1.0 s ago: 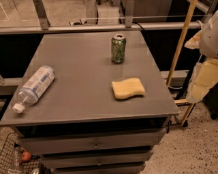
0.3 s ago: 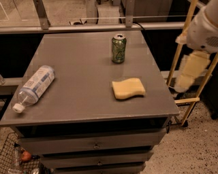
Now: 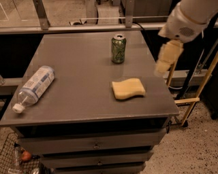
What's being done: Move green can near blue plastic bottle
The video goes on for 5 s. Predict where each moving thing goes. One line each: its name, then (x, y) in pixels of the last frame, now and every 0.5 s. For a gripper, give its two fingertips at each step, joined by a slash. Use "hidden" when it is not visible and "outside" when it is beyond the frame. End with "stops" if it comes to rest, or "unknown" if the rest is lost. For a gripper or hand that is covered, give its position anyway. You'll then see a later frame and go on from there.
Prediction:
green soda can: (119, 49) (119, 49) (119, 49) (119, 49) (117, 49) (114, 49) (109, 44) (108, 45) (100, 49) (84, 57) (68, 64)
robot gripper with yellow fingers: (158, 74)/(159, 34) (136, 63)/(143, 29) (121, 57)/(132, 28) (112, 53)/(124, 30) (111, 51)/(119, 35) (109, 48)/(114, 39) (104, 46)/(108, 37) (103, 46)/(107, 37) (96, 51)/(99, 41) (80, 59)/(82, 48) (66, 67)/(66, 55)

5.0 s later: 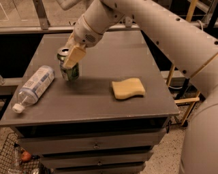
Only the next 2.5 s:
green soda can: (68, 64) (58, 73) (57, 75) (56, 75) (58, 74) (59, 74)
robot gripper with yellow fingers: (66, 67)/(66, 55) (56, 76)/(56, 64) (55, 77)/(54, 65) (53, 78)/(53, 66) (58, 81)/(55, 57) (63, 84)/(58, 48)

